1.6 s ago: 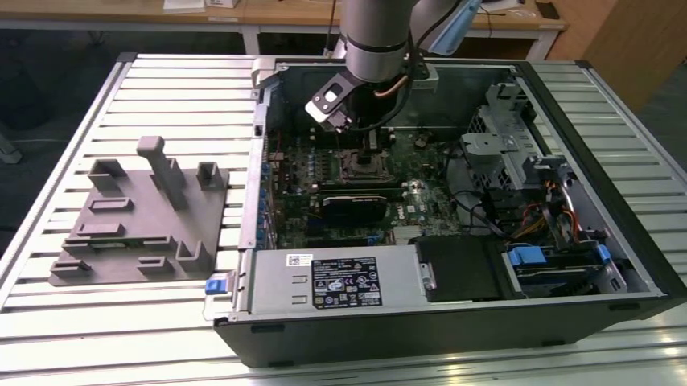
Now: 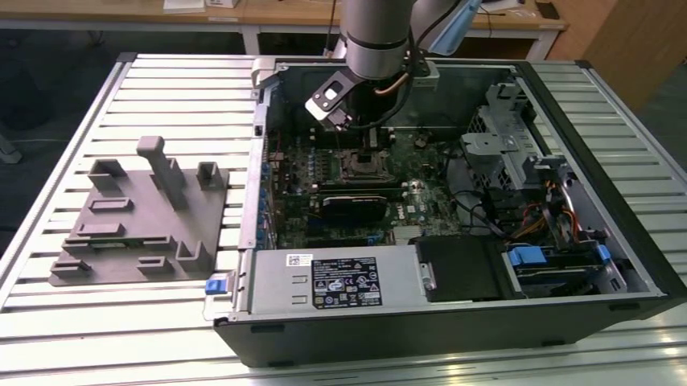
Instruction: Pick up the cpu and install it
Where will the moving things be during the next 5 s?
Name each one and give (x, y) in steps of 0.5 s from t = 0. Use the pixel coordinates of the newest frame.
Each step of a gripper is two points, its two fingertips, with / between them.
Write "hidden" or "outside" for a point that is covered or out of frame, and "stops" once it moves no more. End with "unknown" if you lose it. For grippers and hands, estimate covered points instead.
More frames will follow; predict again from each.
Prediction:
gripper: (363, 166)/(363, 165) (363, 165)/(363, 165) (363, 164)/(363, 164) (363, 162)/(363, 161) (364, 157)/(364, 156) (365, 151)/(365, 150) (366, 144)/(366, 144) (367, 136)/(367, 136) stops

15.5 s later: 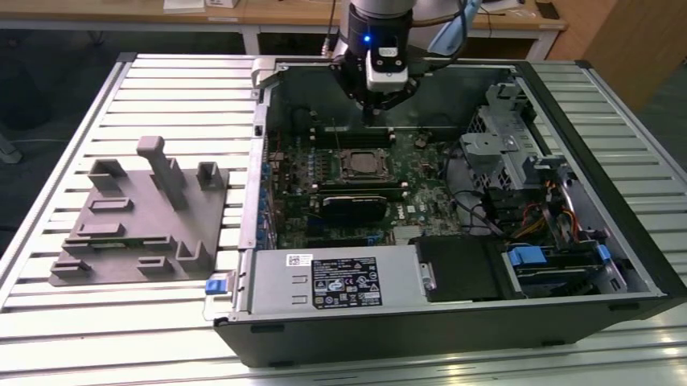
gripper: (367, 129)/(367, 129) (367, 129)/(367, 129) (367, 129)/(366, 129) (366, 129)/(366, 129) (366, 129)/(366, 129) (366, 129)/(365, 129) (365, 130)/(364, 130) (356, 130)/(355, 130) (351, 132)/(350, 132) stops

